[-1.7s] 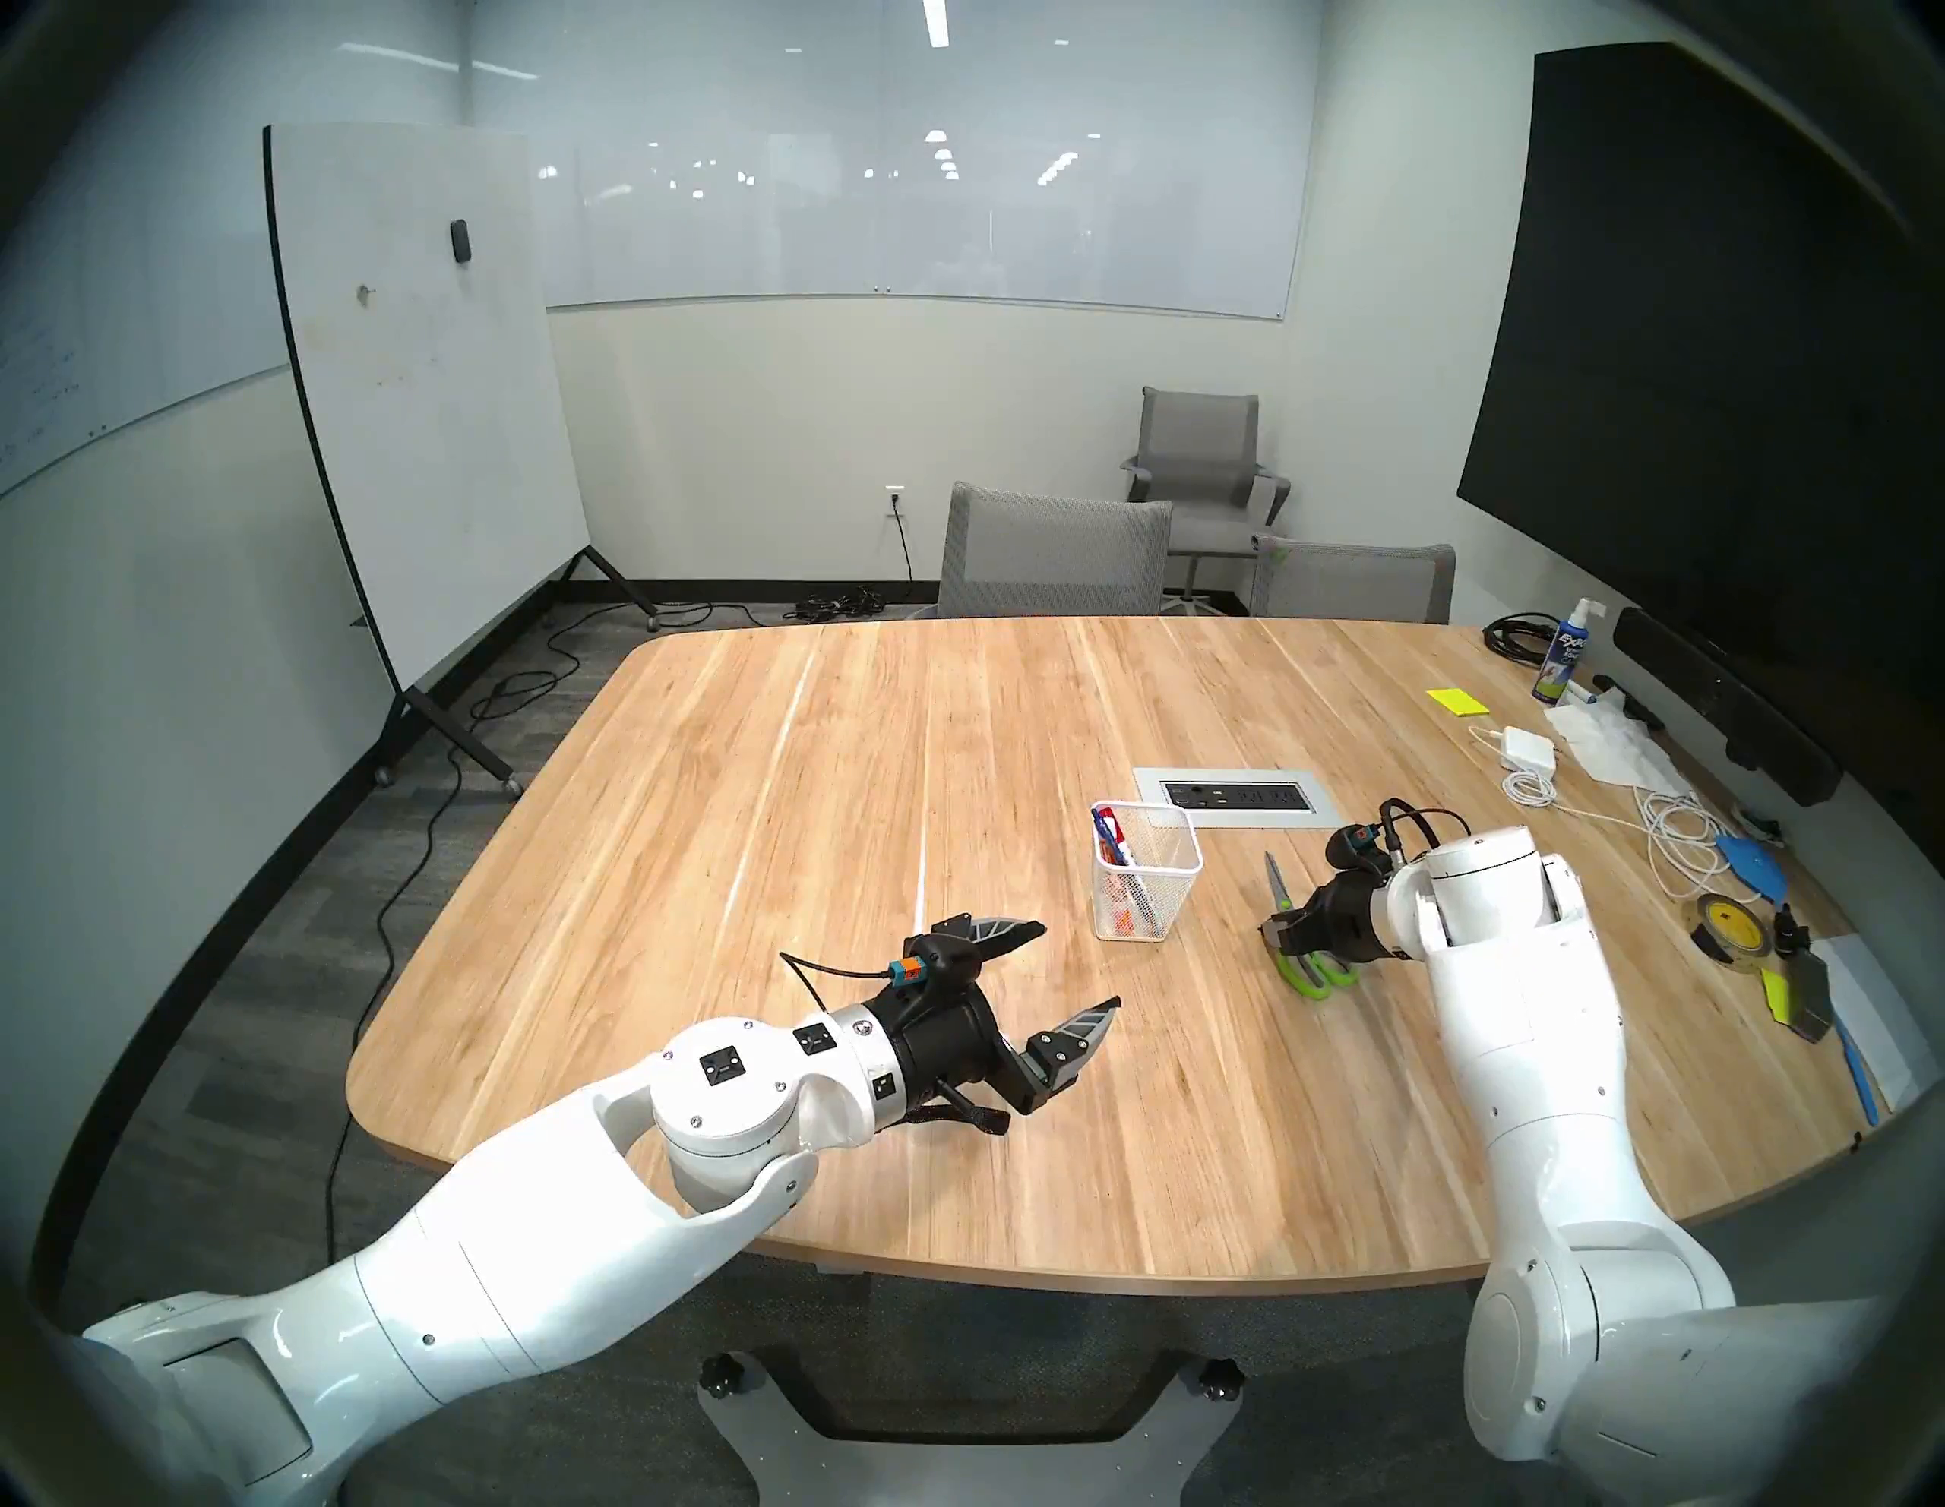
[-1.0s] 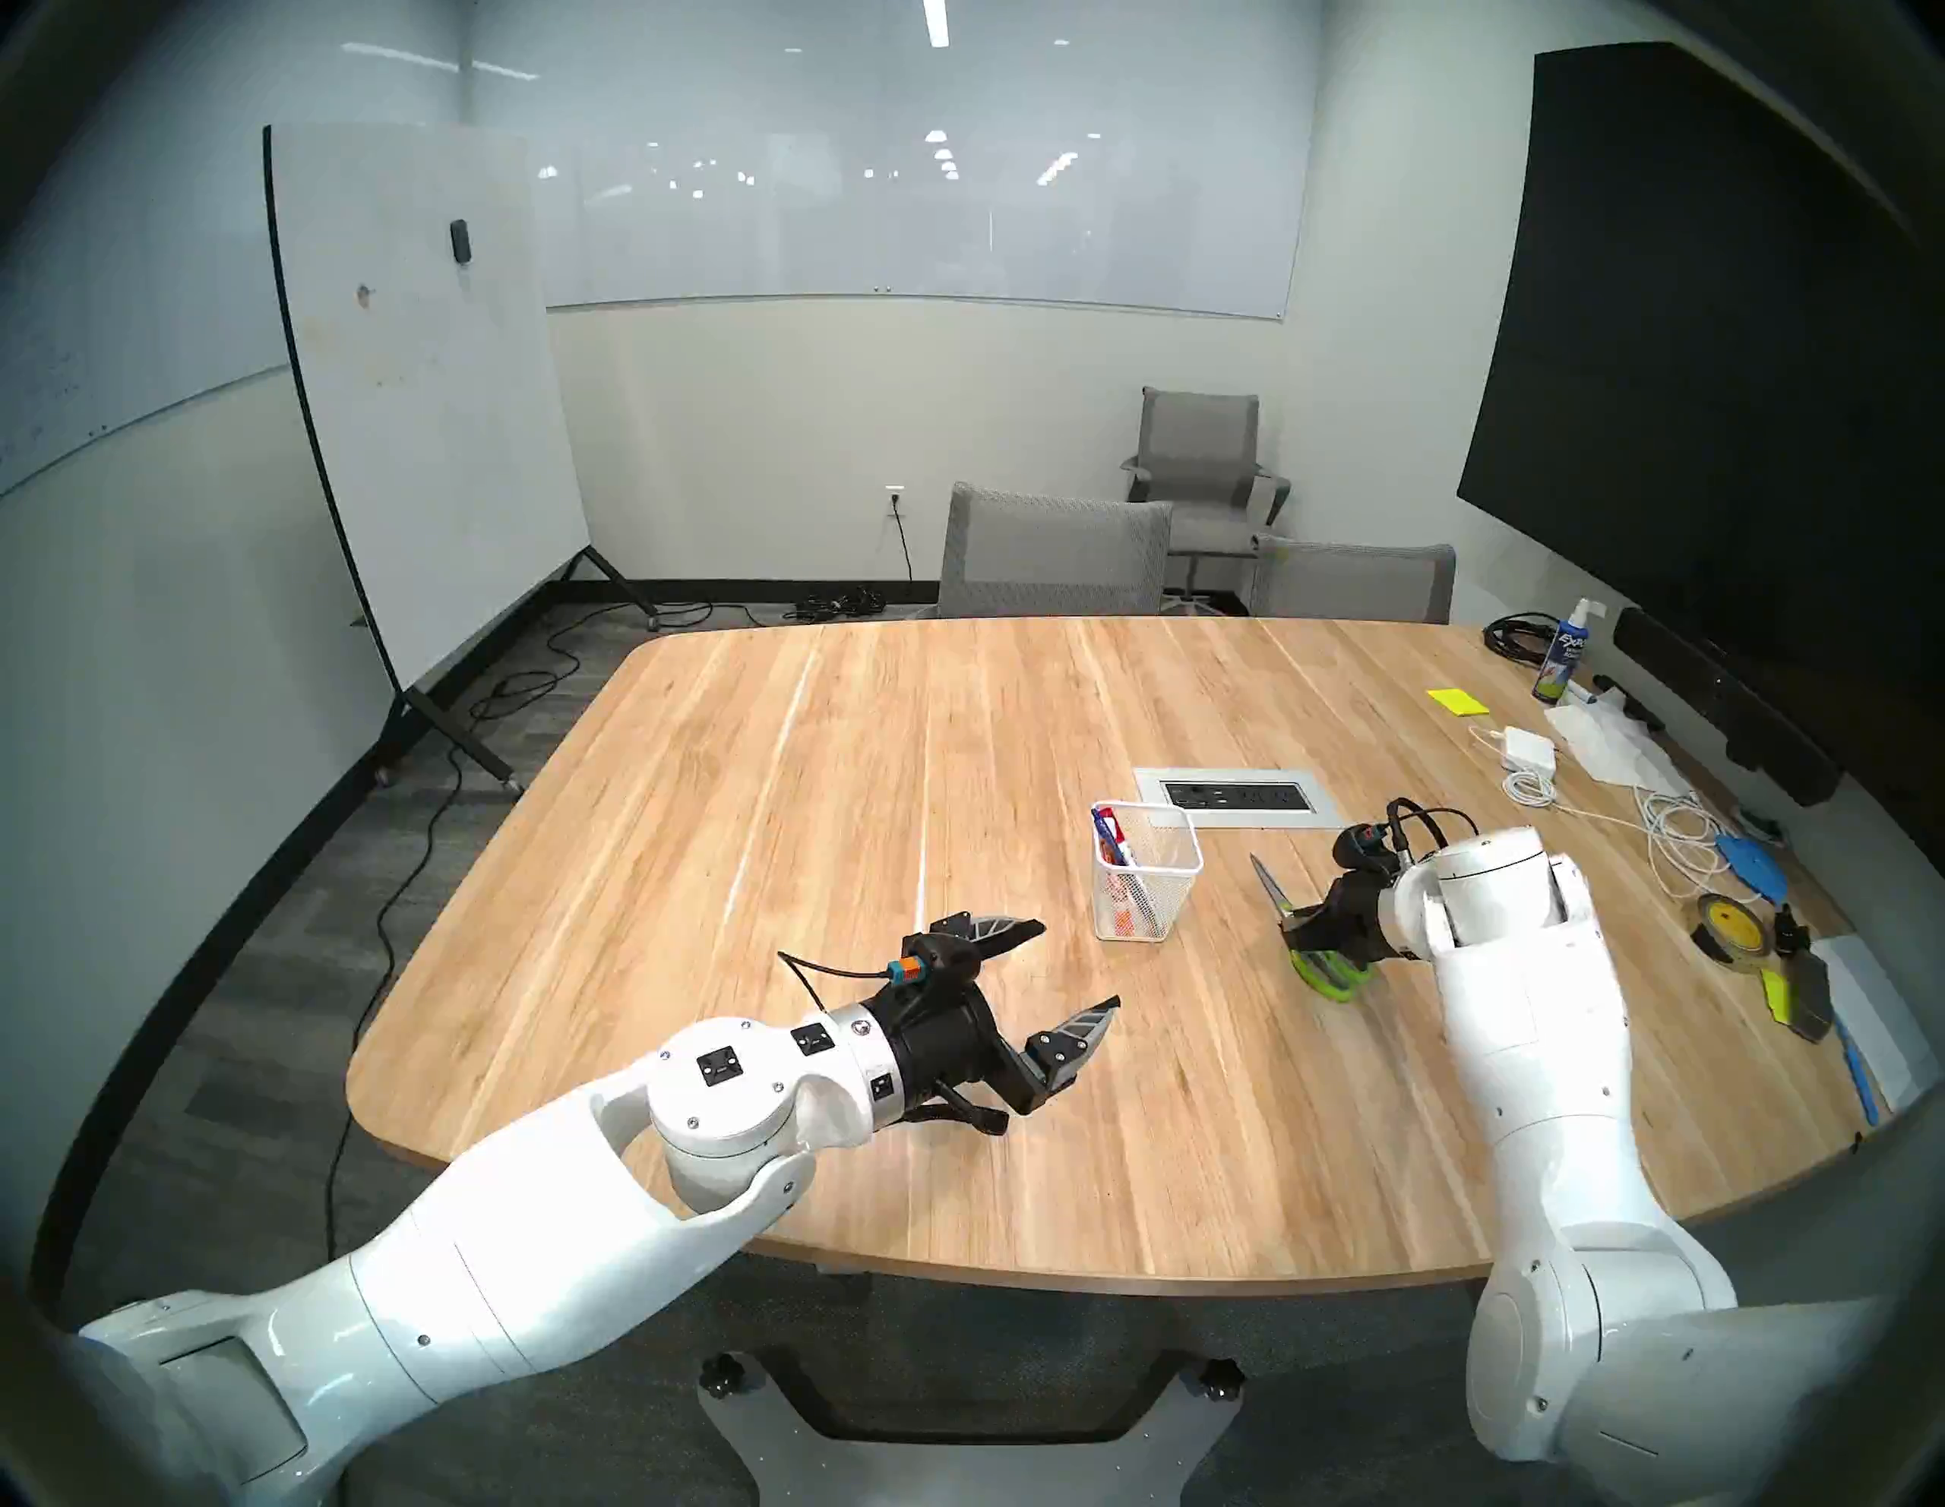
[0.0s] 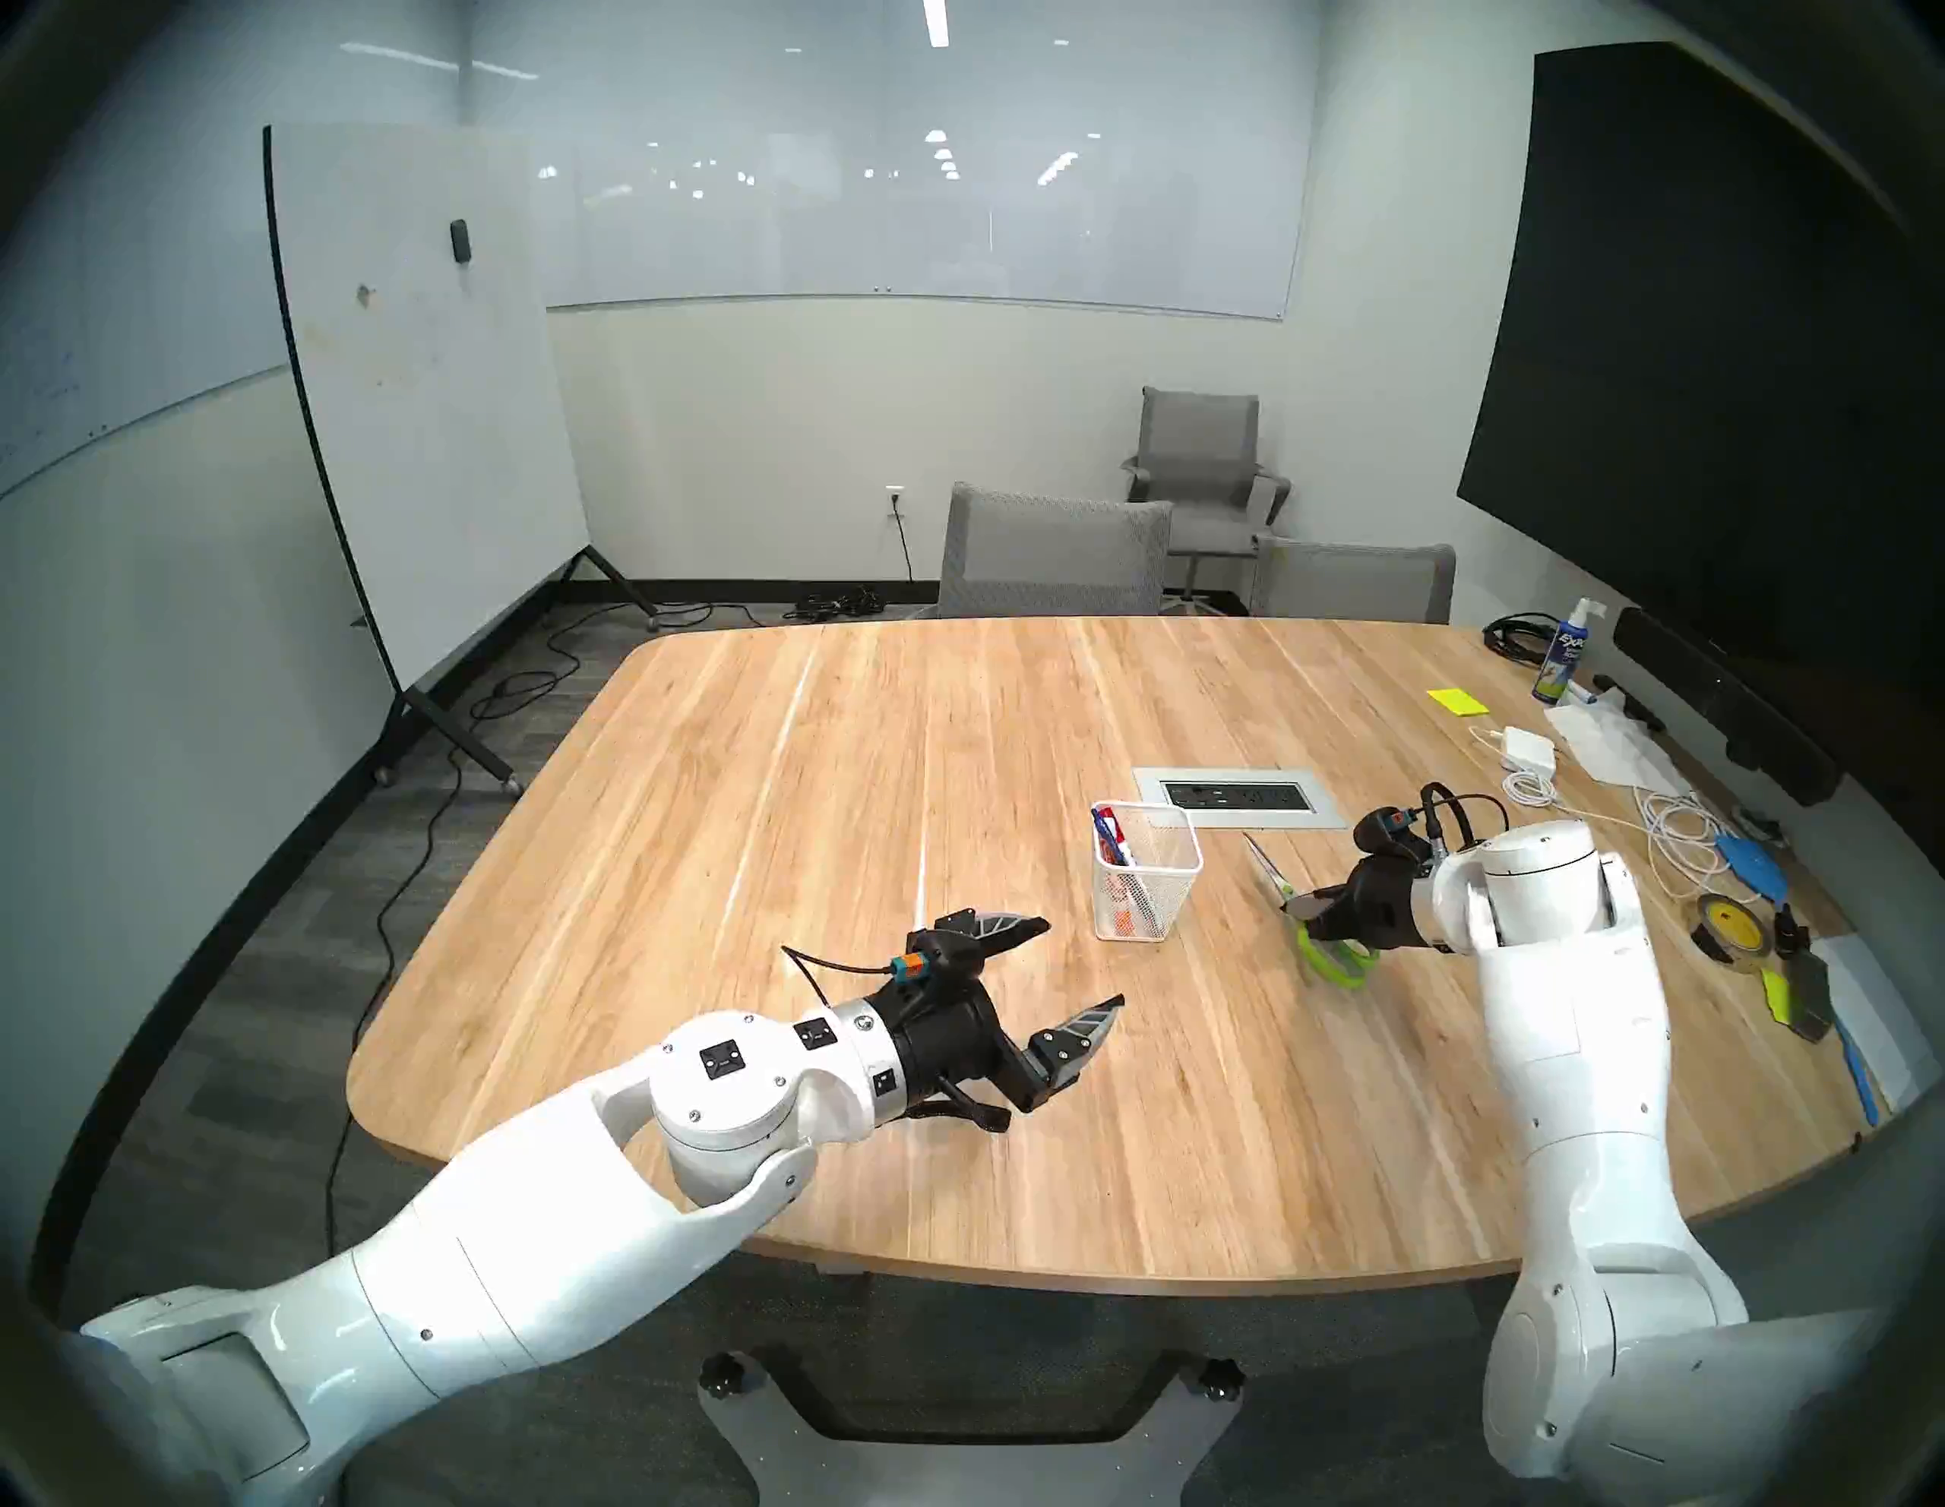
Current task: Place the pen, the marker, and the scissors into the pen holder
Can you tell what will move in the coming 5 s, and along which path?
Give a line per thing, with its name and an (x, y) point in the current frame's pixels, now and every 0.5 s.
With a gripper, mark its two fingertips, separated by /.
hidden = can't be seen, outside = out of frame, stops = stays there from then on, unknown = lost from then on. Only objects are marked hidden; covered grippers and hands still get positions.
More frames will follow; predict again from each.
green-handled scissors: (1310, 921) (1305, 905) (1305, 902) (1307, 908) (1309, 913) (1310, 937) (1312, 976) (1307, 1021) (1293, 1037) (1279, 1054) (1264, 1067)
robot's left gripper: (1053, 924)/(1121, 993) (1054, 933)/(1121, 1001) (1054, 944)/(1119, 1013) (1056, 945)/(1120, 1015) (1058, 941)/(1121, 1011) (1054, 936)/(1118, 1005) (1052, 935)/(1117, 1004) (1043, 986)/(1096, 1065) (1018, 965)/(1056, 1050) (1046, 952)/(1074, 1037) (1101, 959)/(1119, 1045)
robot's right gripper: (1299, 900)/(1291, 903) (1297, 883)/(1289, 886) (1295, 864)/(1287, 868) (1287, 870)/(1281, 874) (1304, 877)/(1298, 883) (1297, 916)/(1294, 925) (1296, 960)/(1293, 971) (1291, 1006)/(1289, 1018) (1281, 1028)/(1280, 1041) (1273, 1045)/(1273, 1058) (1257, 1052)/(1258, 1066)

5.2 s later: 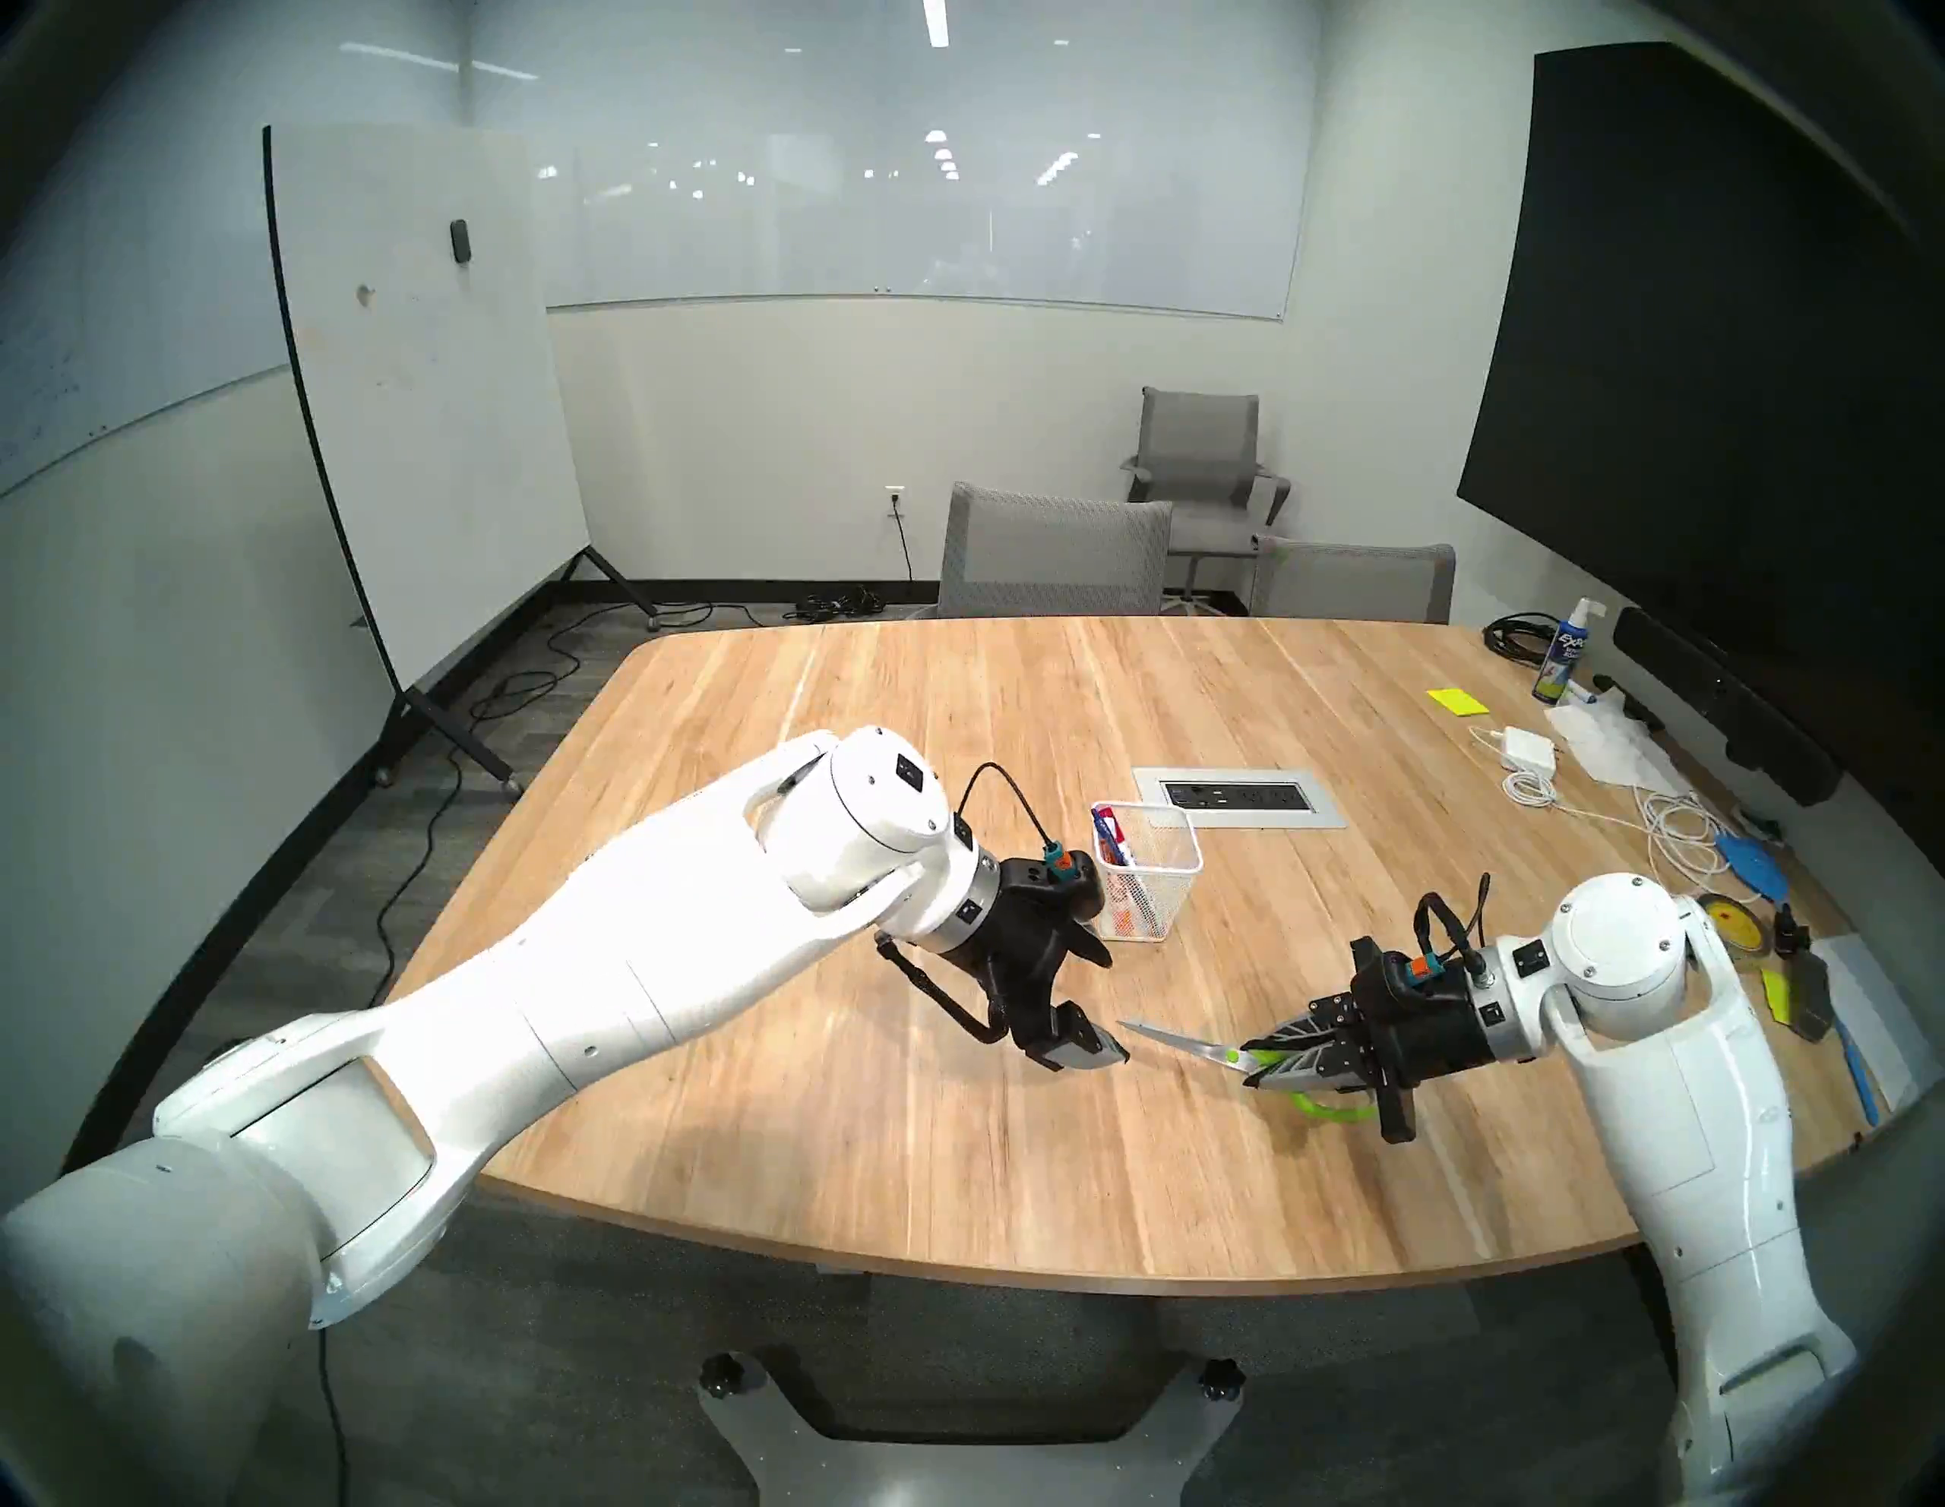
green-handled scissors: (1258, 1067) (1249, 1076) (1239, 1070) (1230, 1059) (1224, 1048) (1238, 1045) (1243, 1045) (1241, 1045) (1238, 1054) stops
robot's left gripper: (1113, 965)/(1127, 1050) (1148, 967)/(1153, 1050) (1187, 959)/(1192, 1040) (1205, 974)/(1210, 1055) (1202, 1005)/(1210, 1087) (1185, 1010)/(1192, 1091) (1184, 1013)/(1191, 1094) (1184, 1017)/(1192, 1096) (1195, 1031)/(1198, 1071) (1203, 1038)/(1205, 1066) (1204, 1044)/(1205, 1060)
robot's right gripper: (1252, 1053)/(1253, 1067) (1242, 1064)/(1243, 1079) (1230, 1059)/(1231, 1073) (1224, 1045)/(1225, 1059) (1221, 1029)/(1221, 1043) (1229, 1030)/(1230, 1044) (1233, 1029)/(1234, 1043) (1230, 1029)/(1230, 1044) (1229, 1037)/(1230, 1051) stops

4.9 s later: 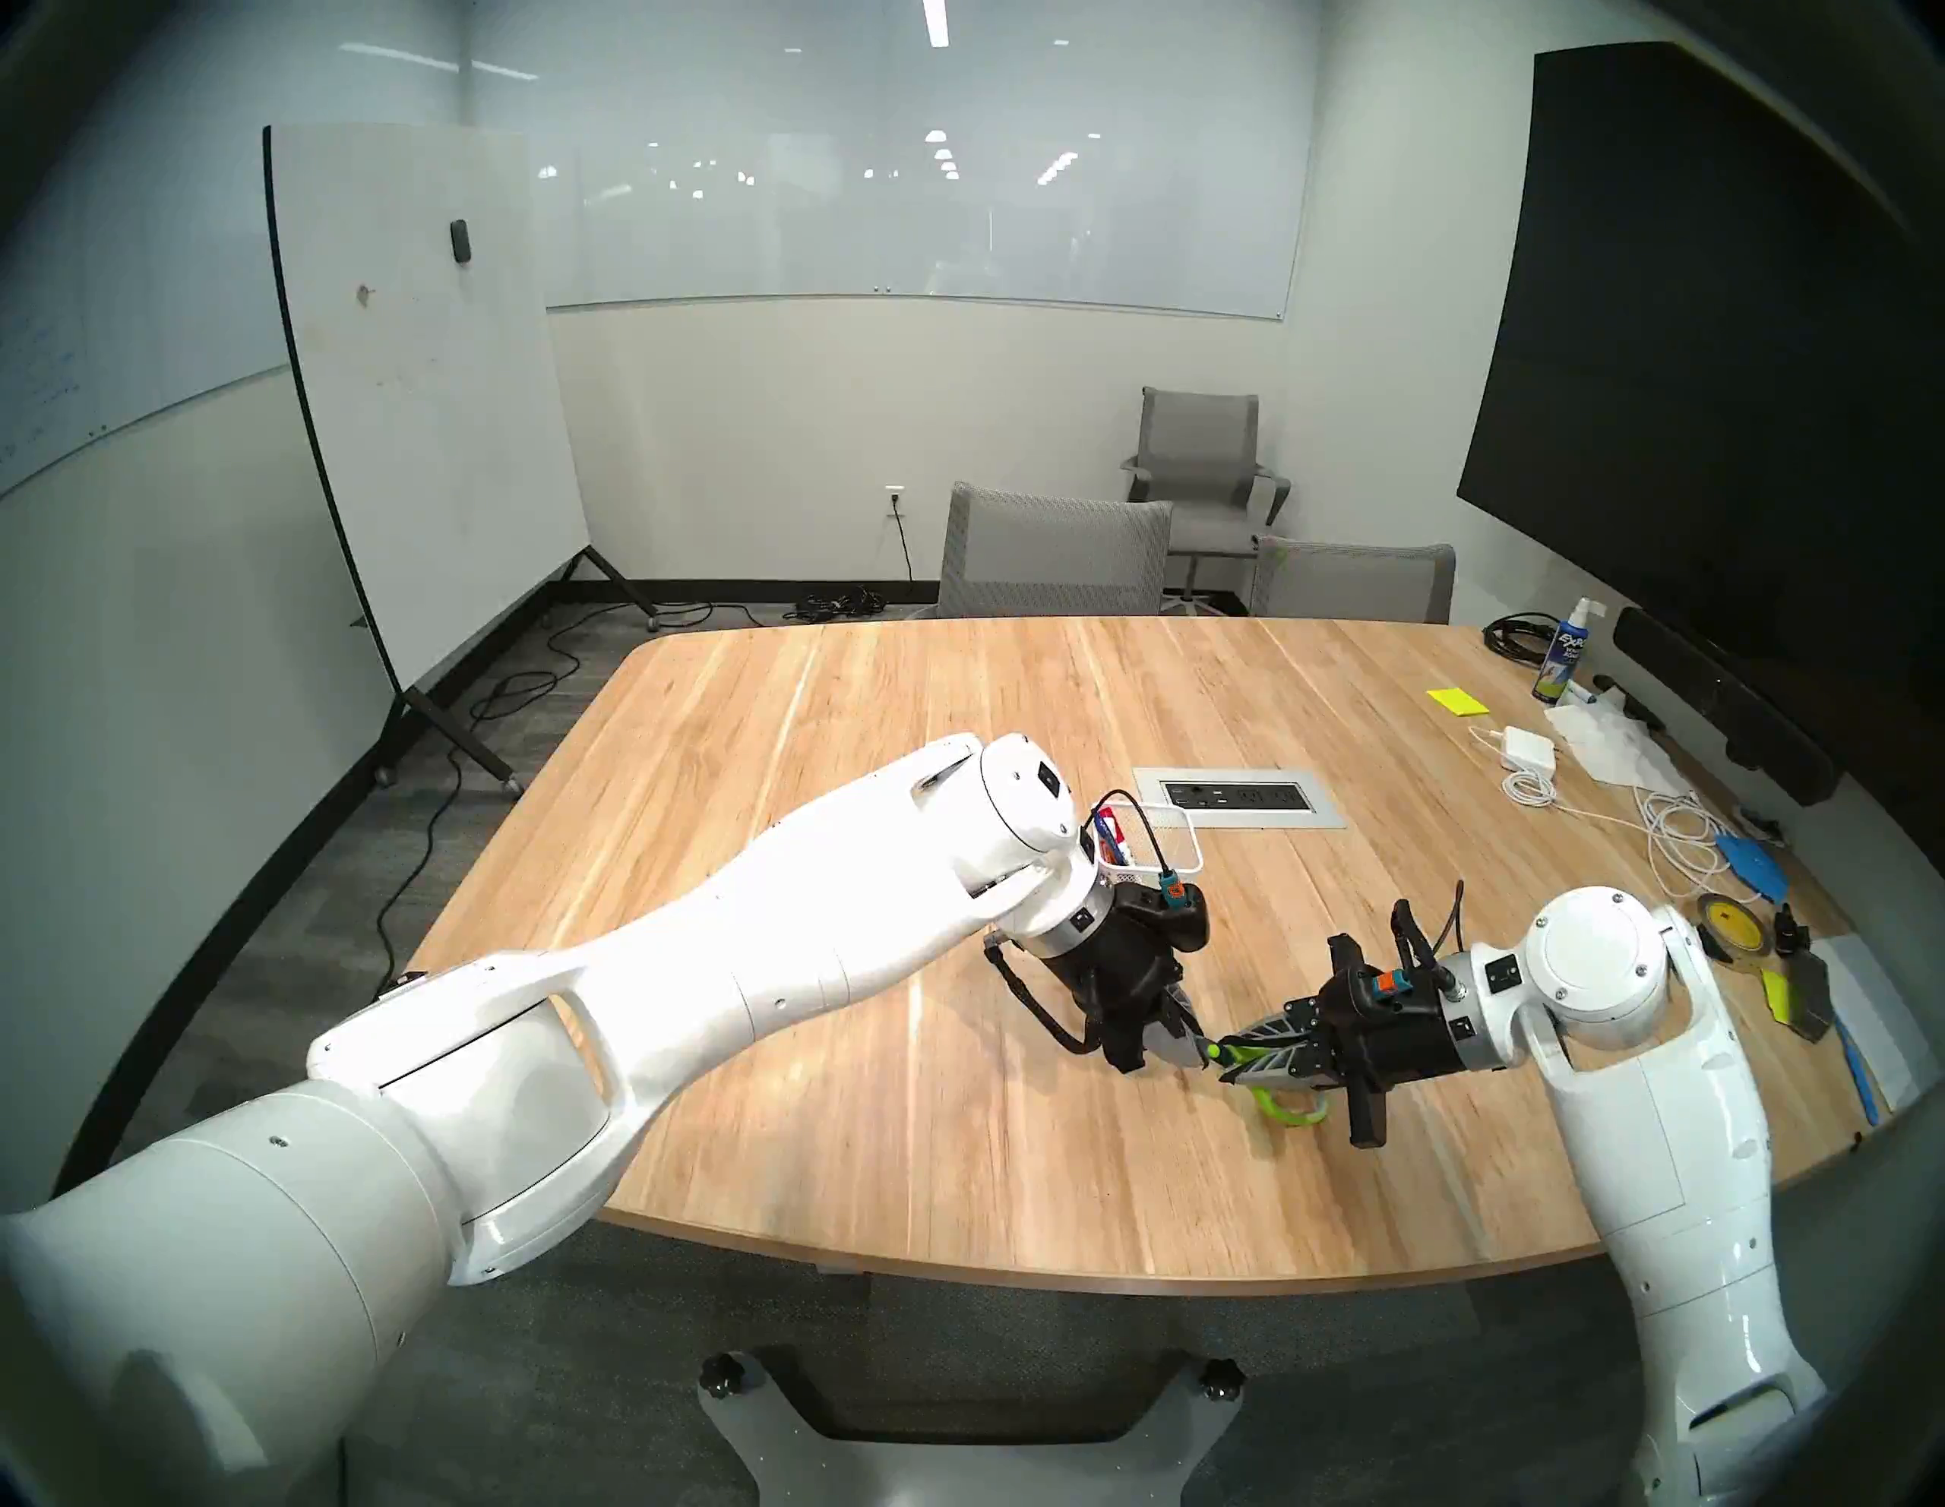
green-handled scissors: (1234, 1063) (1231, 1062) (1228, 1060) (1188, 1048) (1183, 1023) (1175, 1003) (1160, 997) (1159, 981) (1163, 972) stops
robot's left gripper: (1203, 1045)/(1204, 1061) (1210, 1044)/(1211, 1060) (1205, 1051)/(1206, 1067) (1161, 1036)/(1164, 1051) (1149, 1006)/(1153, 1022) (1133, 1002)/(1138, 1018) (1119, 999)/(1125, 1015) (1121, 986)/(1127, 1003) (1125, 971)/(1132, 988) stops
robot's right gripper: (1230, 1049)/(1231, 1061) (1233, 1045)/(1233, 1058) (1236, 999)/(1237, 1095) (1244, 988)/(1244, 1083) (1261, 976)/(1256, 1067) (1286, 946)/(1271, 1026) (1297, 929)/(1277, 994) (1287, 930)/(1266, 987) (1283, 928)/(1260, 981) stops

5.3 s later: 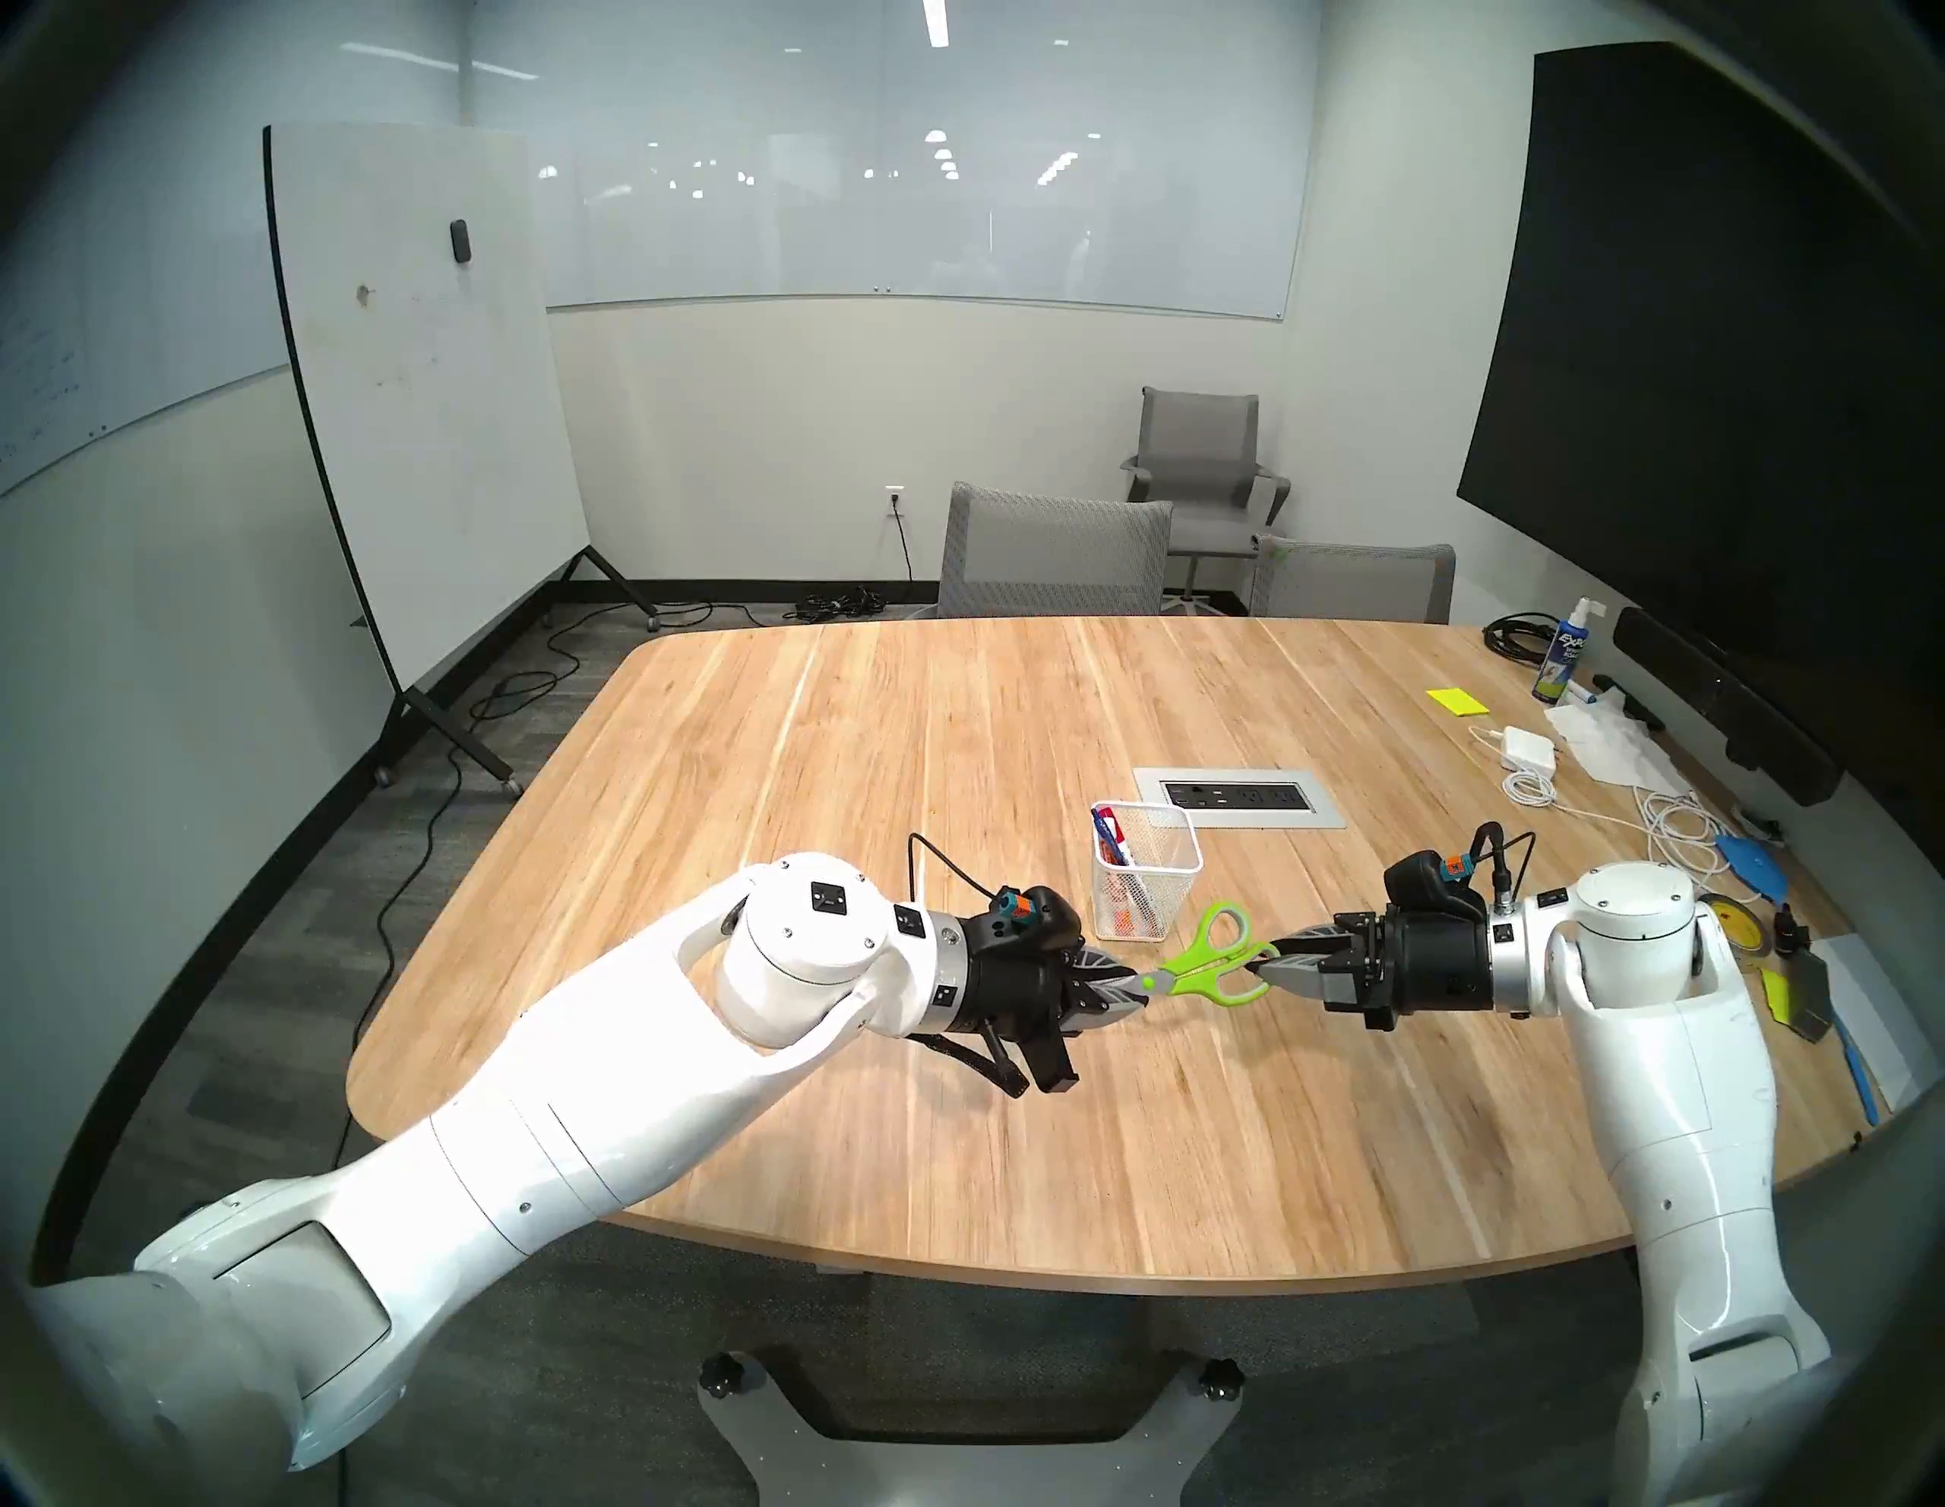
green-handled scissors: (1176, 972) (1182, 981) (1191, 991) (1210, 1003) (1216, 991) (1218, 930) (1213, 854) (1223, 788) (1247, 746) (1257, 728) (1261, 743)
robot's left gripper: (1140, 980)/(1147, 997) (1143, 988)/(1150, 1004) (1149, 1001)/(1160, 1027) (1141, 983)/(1169, 1055) (1113, 995)/(1147, 1077) (1093, 1020)/(1131, 1108) (1080, 1021)/(1122, 1106) stops
robot's right gripper: (1266, 939)/(1246, 982) (1264, 958)/(1261, 965) (1270, 969)/(1269, 972) (1286, 960)/(1285, 961) (1297, 941)/(1296, 943) (1300, 894)/(1298, 896) (1293, 808)/(1292, 810) (1303, 737)/(1302, 739) (1329, 700)/(1328, 702) (1335, 670)/(1334, 672) (1335, 675)/(1334, 677)

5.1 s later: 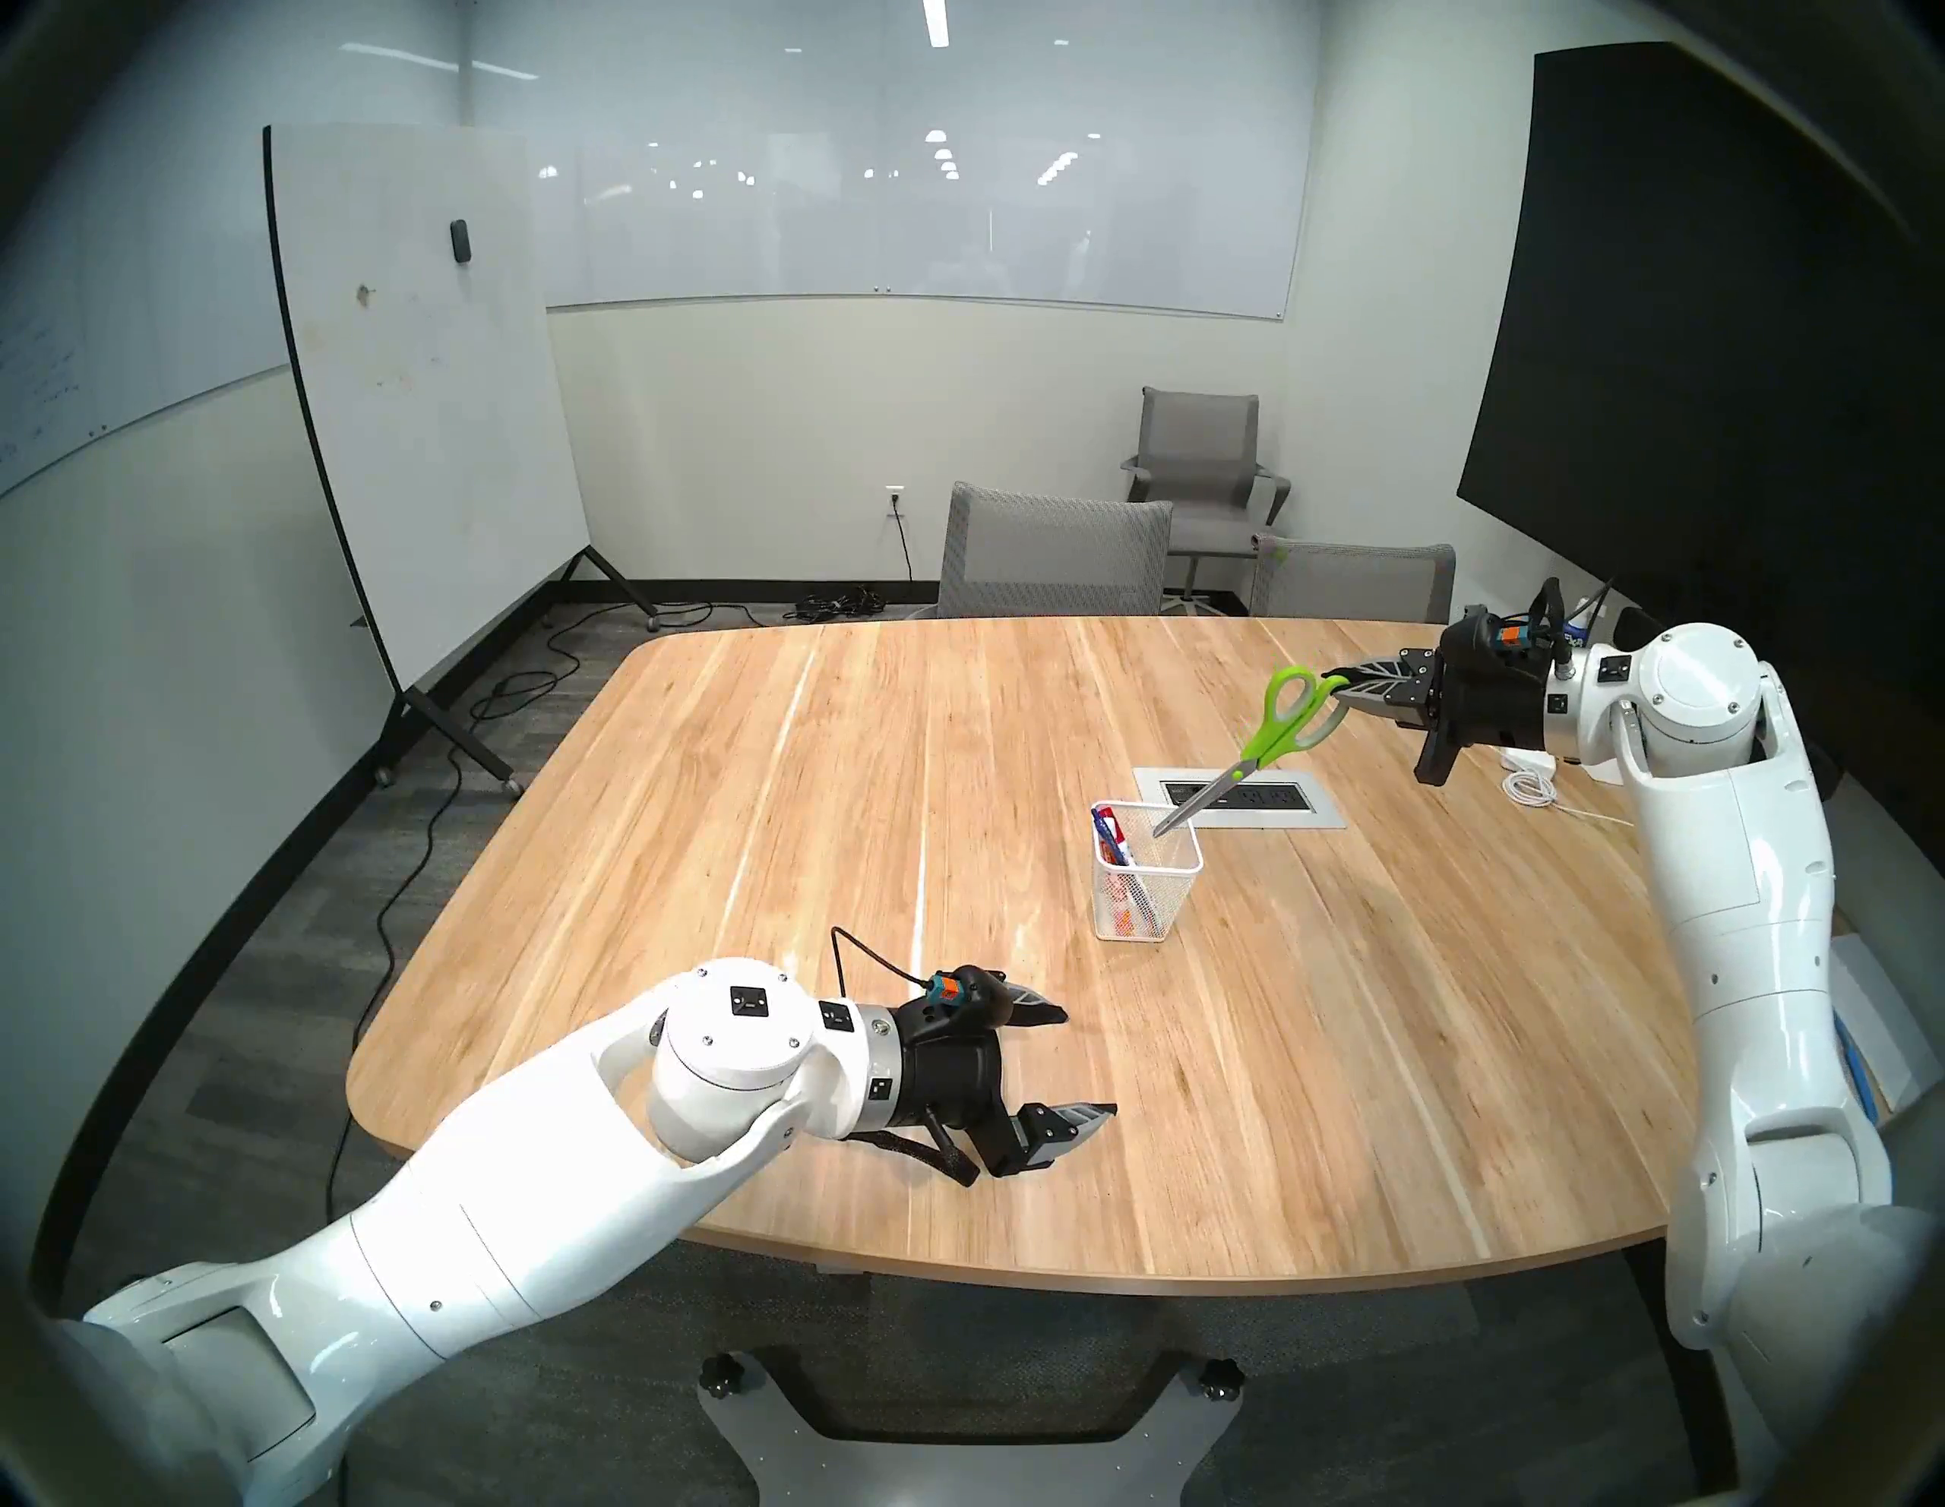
green-handled scissors: (1261, 747) (1253, 758) (1245, 768) (1238, 776) (1233, 782) (1226, 804) (1220, 811) (1216, 814) (1207, 821) (1197, 829) (1191, 839)
robot's right gripper: (1334, 682)/(1332, 685) (1326, 699)/(1324, 702) (1311, 706)/(1310, 709) (1309, 703)/(1308, 707) (1299, 712)/(1298, 715) (1293, 734)/(1292, 737) (1284, 737)/(1283, 741) (1280, 740)/(1279, 743) (1271, 750)/(1270, 754) (1255, 754)/(1255, 757) (1245, 768)/(1244, 771)

